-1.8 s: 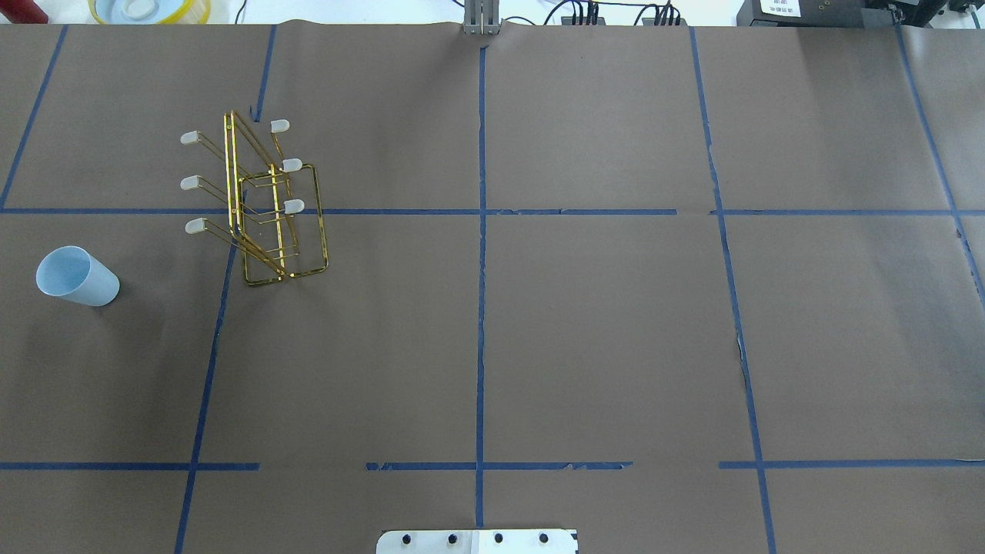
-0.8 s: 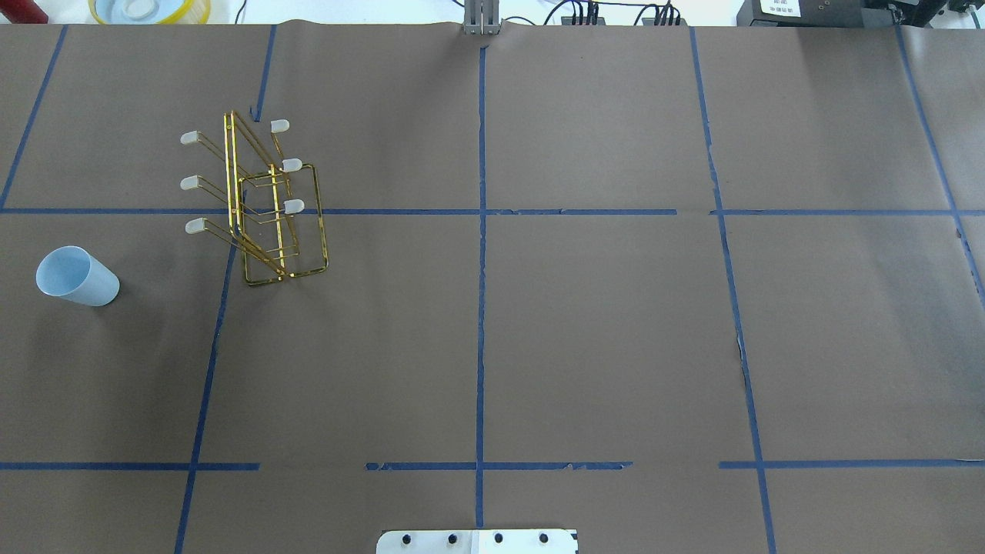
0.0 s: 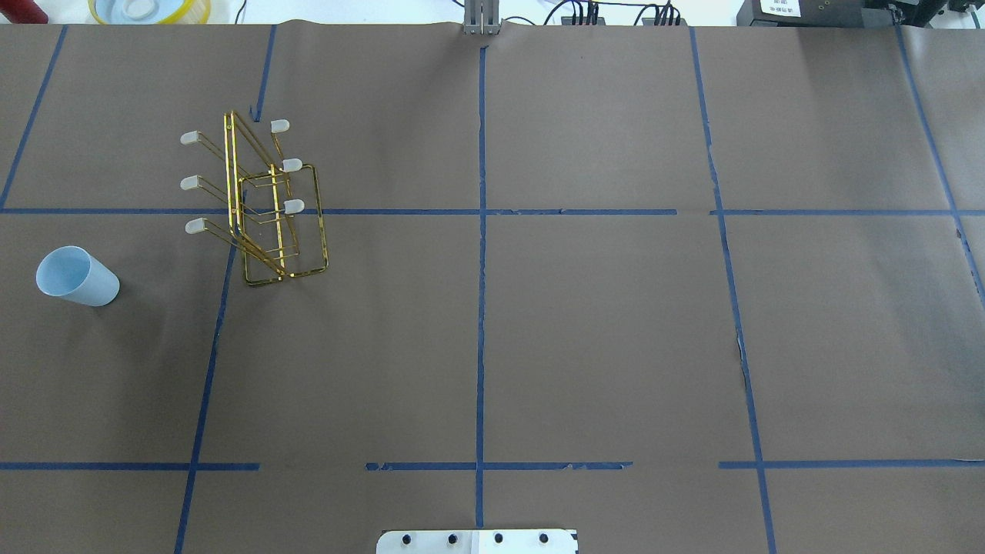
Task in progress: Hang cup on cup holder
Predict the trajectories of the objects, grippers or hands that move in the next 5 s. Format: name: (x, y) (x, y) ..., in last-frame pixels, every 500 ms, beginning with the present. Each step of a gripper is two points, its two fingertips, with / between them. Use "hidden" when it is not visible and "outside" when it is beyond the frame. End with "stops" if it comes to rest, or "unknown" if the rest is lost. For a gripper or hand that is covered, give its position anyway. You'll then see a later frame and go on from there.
robot's left gripper: outside outside outside outside/(17, 81) (9, 102)/(64, 110) (42, 169)/(93, 167) (5, 192)/(60, 187) outside/(27, 204) outside/(37, 237) outside/(57, 261) (16, 279)/(78, 277)

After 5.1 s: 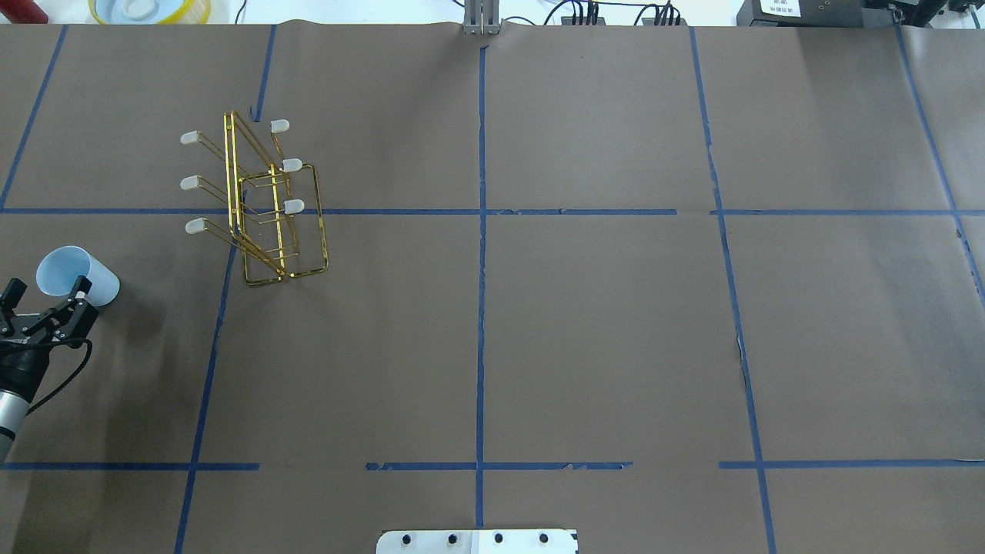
light blue cup: (77, 275) (77, 275) (78, 275) (78, 274) (78, 273) (77, 266) (78, 263) (81, 267) (85, 268) (79, 259) (54, 241)
robot's left gripper: (22, 282)/(84, 280) (32, 286)/(94, 285) (46, 290)/(106, 289) (47, 294)/(106, 293) (51, 283)/(109, 280) (52, 256)/(109, 250) (62, 258)/(118, 251) (73, 268)/(127, 261) (89, 270)/(130, 265) (97, 267)/(134, 262) (58, 241)/(104, 241)

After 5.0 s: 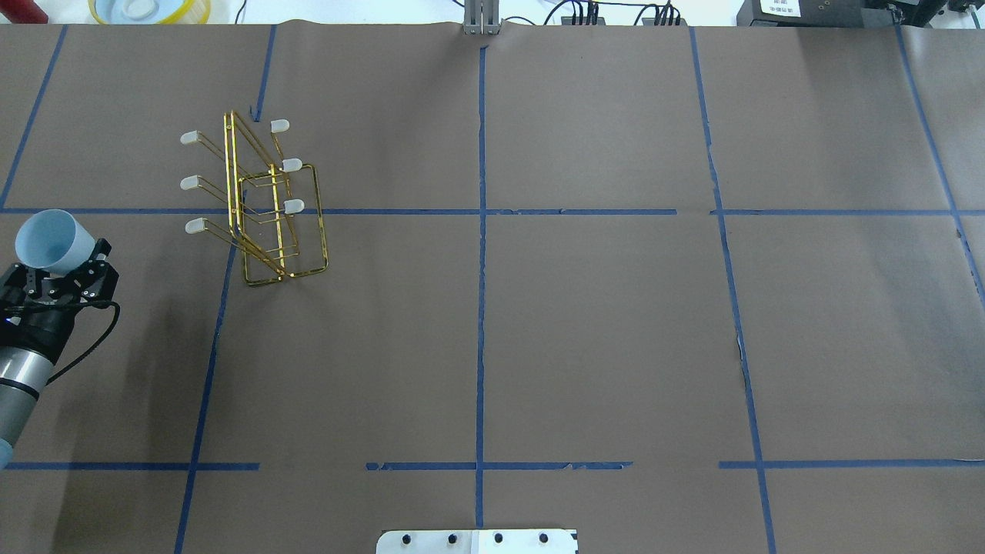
light blue cup: (55, 243) (29, 199) (23, 171) (14, 159) (4, 159) (5, 172) (35, 189) (87, 198) (120, 203) (136, 206) (150, 207)
robot's left gripper: (60, 242)/(105, 243) (13, 185)/(71, 195) outside/(55, 174) outside/(5, 154) outside outside (10, 151)/(6, 174) (77, 163)/(61, 182) (113, 169)/(93, 186) (129, 175)/(107, 192) (144, 176)/(122, 192)

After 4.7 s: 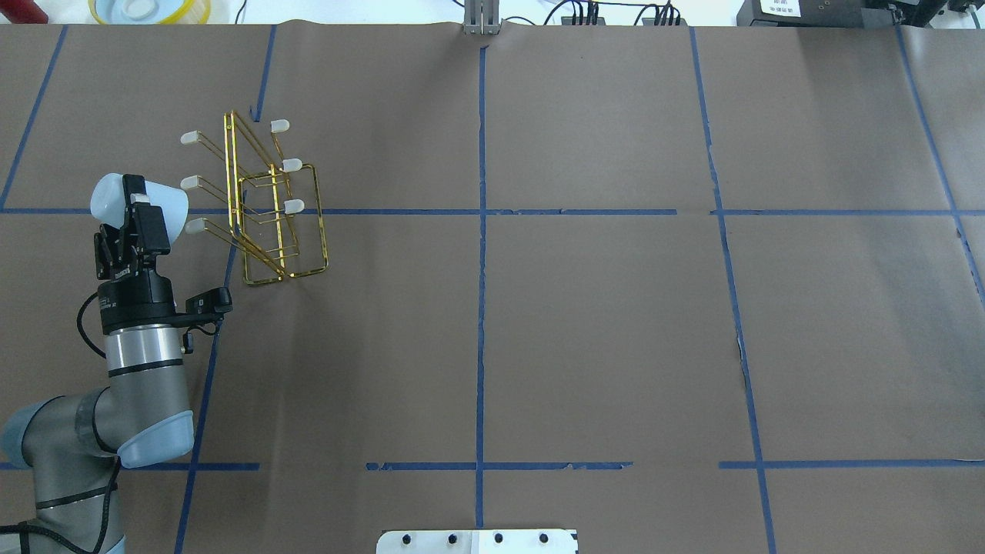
light blue cup: (140, 206) (156, 208) (172, 209) (183, 211) (189, 214) (208, 237) stops
robot's left gripper: (134, 175)/(112, 192) (151, 177)/(129, 193) (167, 179)/(144, 195) (179, 181)/(155, 197) (184, 181)/(161, 196) (191, 182)/(160, 204) (184, 175)/(155, 198) (137, 164)/(121, 191) (93, 166)/(114, 197) (86, 177)/(145, 212) (71, 184)/(145, 219)

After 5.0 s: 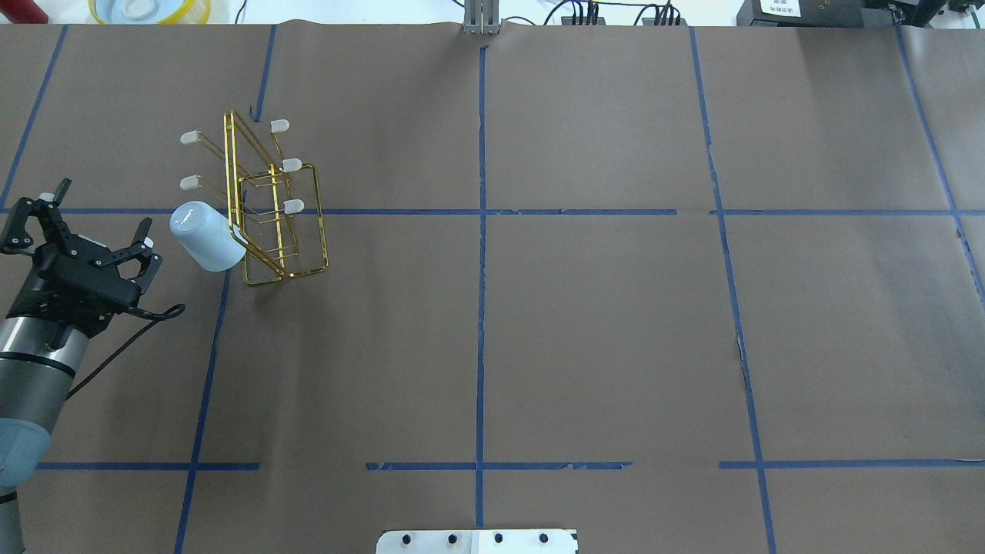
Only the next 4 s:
robot's left gripper: (72, 183)/(146, 219) (109, 210)/(177, 243) (139, 216)/(190, 252) (65, 177)/(112, 215) outside/(31, 204) outside outside outside outside

